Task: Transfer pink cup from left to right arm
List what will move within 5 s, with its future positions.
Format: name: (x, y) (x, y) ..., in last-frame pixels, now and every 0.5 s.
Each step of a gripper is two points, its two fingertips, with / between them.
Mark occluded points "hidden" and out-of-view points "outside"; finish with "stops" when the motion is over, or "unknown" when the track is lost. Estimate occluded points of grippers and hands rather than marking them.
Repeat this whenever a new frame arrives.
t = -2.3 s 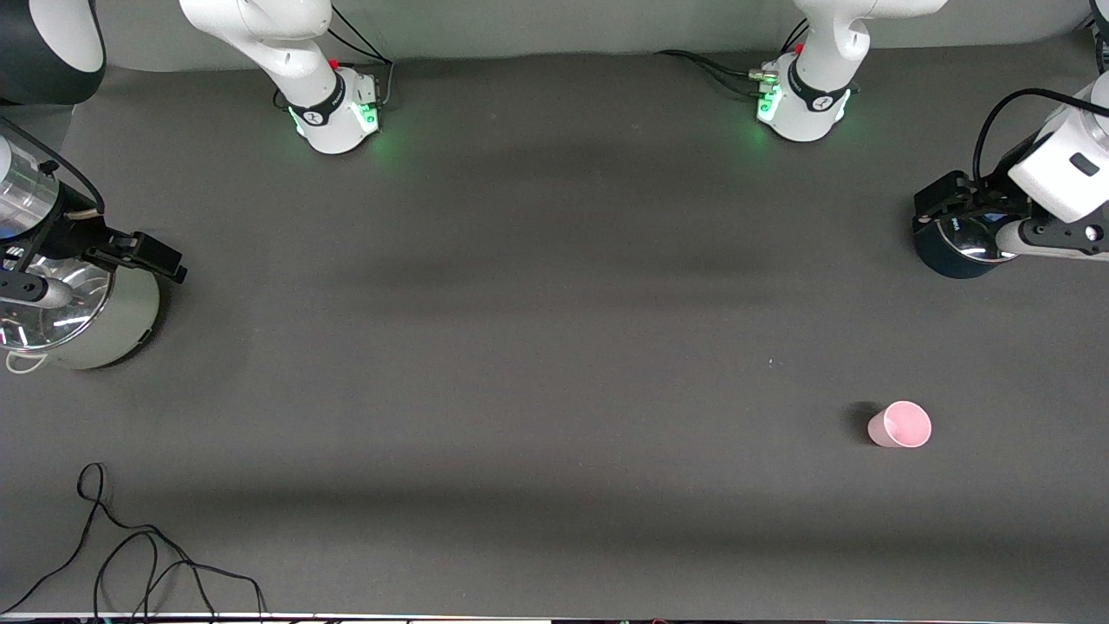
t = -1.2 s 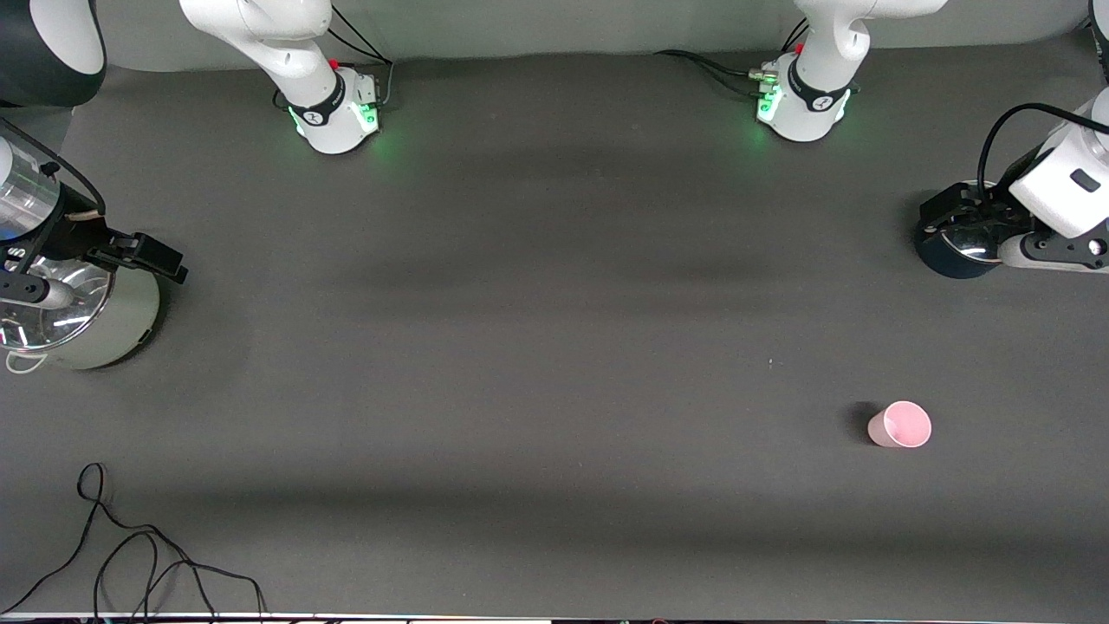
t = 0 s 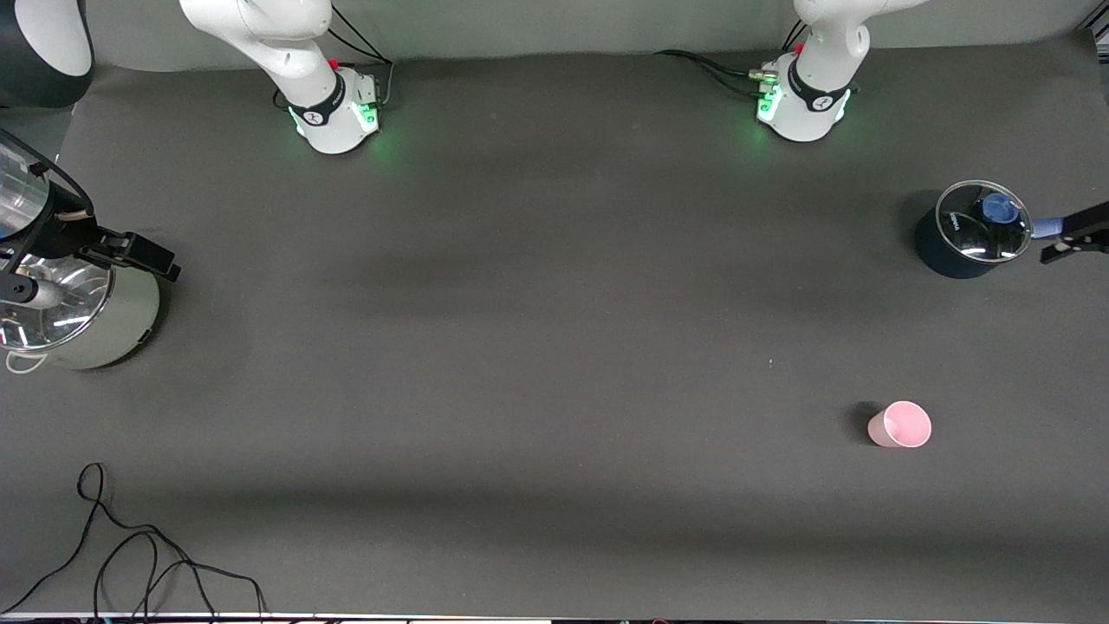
robot's left gripper: (1041, 258)/(1107, 292) (1048, 296)/(1088, 340) (990, 338)/(1016, 384) (942, 379)/(971, 422) (905, 382)/(936, 421) (884, 380)/(917, 418) (877, 391)/(913, 426) (877, 397)/(914, 432) (878, 405)/(916, 441) (869, 412)/(906, 448) (868, 410)/(904, 446)

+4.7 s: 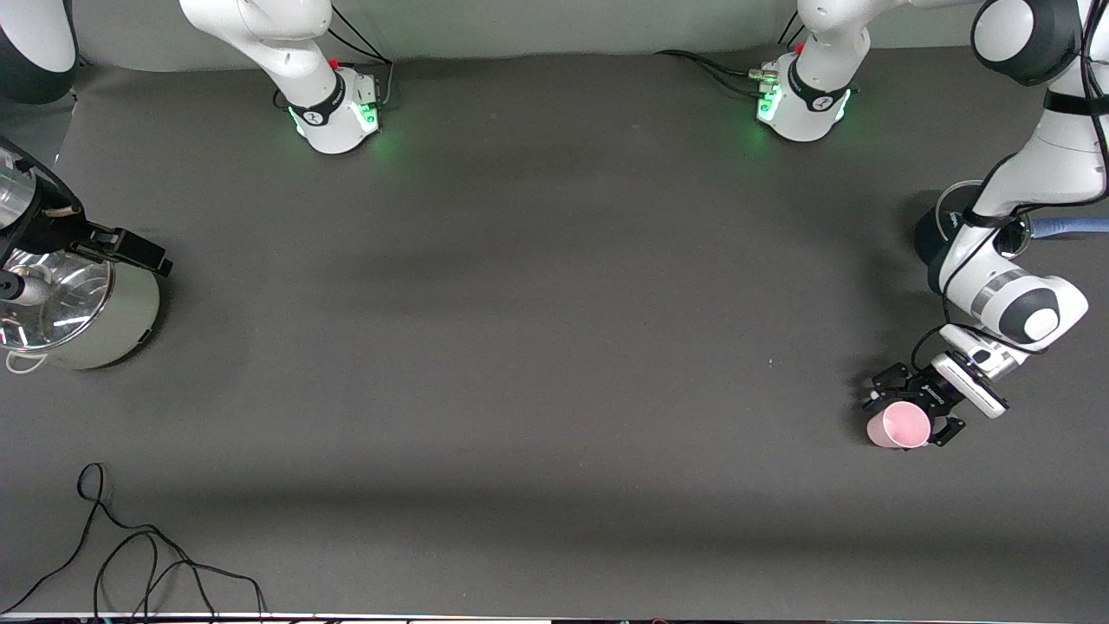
pink cup: (899, 425) (899, 425) (899, 425) (899, 426) (926, 441) (933, 462) (845, 475) (672, 424) (545, 326) (494, 276) (487, 270)
robot's left gripper: (866, 412)/(903, 448) (869, 406)/(903, 442) (866, 409)/(900, 446) (870, 421)/(894, 447) (893, 435)/(919, 462) (904, 445)/(930, 474) (810, 467)/(841, 491) (625, 420)/(666, 438) (504, 321)/(543, 343) (462, 272)/(497, 297) (462, 273)/(498, 298)
robot's right gripper: (107, 257)/(166, 270) (107, 257)/(166, 270) (107, 257)/(166, 270) (107, 257)/(166, 270) (107, 257)/(166, 270) (107, 257)/(166, 270) (106, 257)/(166, 270) (105, 257)/(165, 270) (121, 258)/(178, 269) (176, 249)/(232, 261) (290, 257)/(347, 273)

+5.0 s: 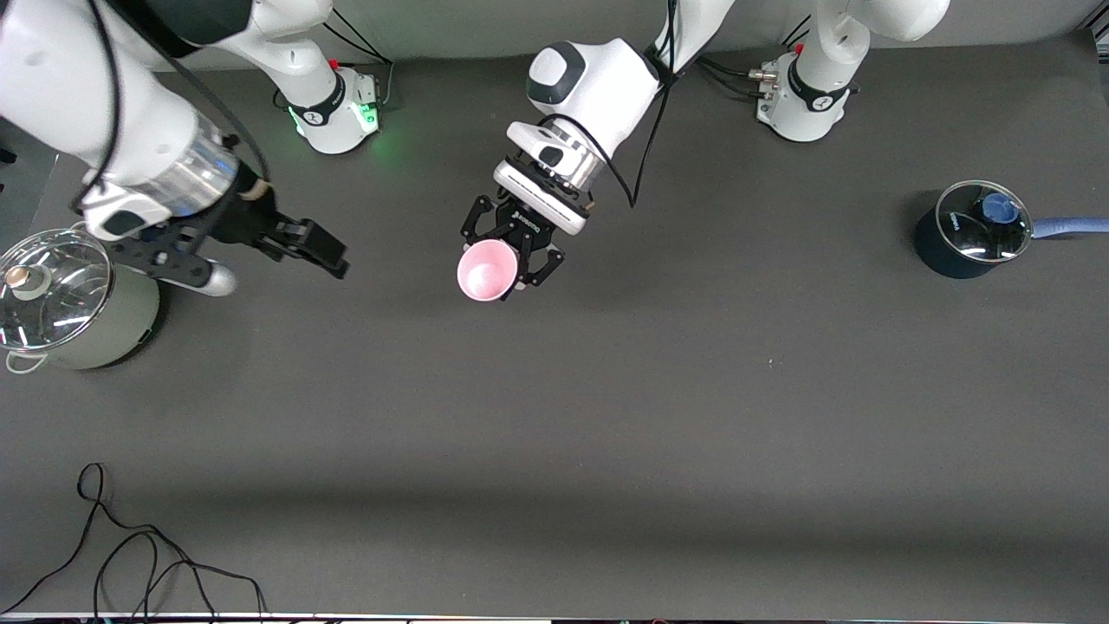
pink cup: (487, 270) (489, 269) (490, 272) (490, 272) (484, 267) (454, 270) (322, 278) (242, 300) (265, 349) (288, 354) (289, 354)
robot's left gripper: (462, 273)/(498, 298) (461, 272)/(497, 297) (464, 275)/(500, 300) (464, 275)/(500, 300) (459, 270)/(494, 295) (456, 263)/(507, 300) (471, 280)/(524, 314) (572, 372)/(631, 395) (651, 418)/(705, 446) (741, 383)/(780, 423) (834, 311)/(880, 344)
robot's right gripper: (287, 256)/(343, 272) (405, 272)/(460, 290) (430, 260)/(486, 276) (433, 255)/(482, 263) (460, 266)/(467, 267) (434, 271)/(437, 271) (320, 272)/(322, 272) (202, 313)/(205, 313) (241, 368)/(243, 367) (270, 358)/(272, 358) (274, 359)/(276, 359)

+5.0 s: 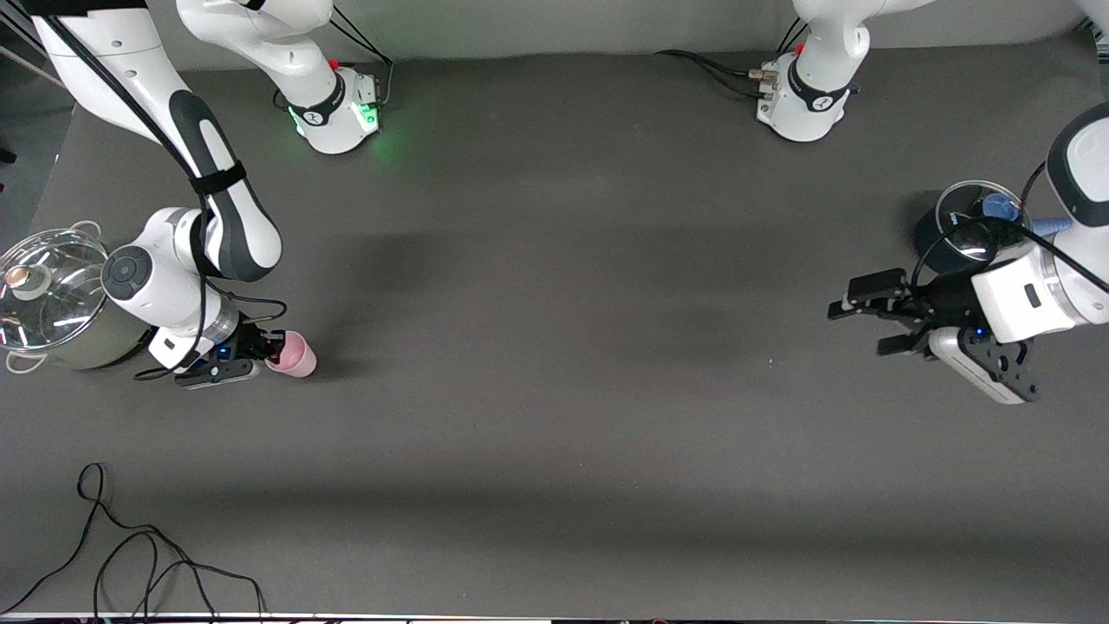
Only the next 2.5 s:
robot's left gripper: (831, 313)/(877, 346) (902, 292)/(968, 311) (915, 253)/(986, 266) (925, 234)/(999, 241) stops
robot's right gripper: (273, 359)/(276, 359) (267, 361)/(283, 358) (227, 351)/(274, 340) (127, 312)/(184, 297) (68, 264)/(126, 266) (70, 262)/(132, 266)

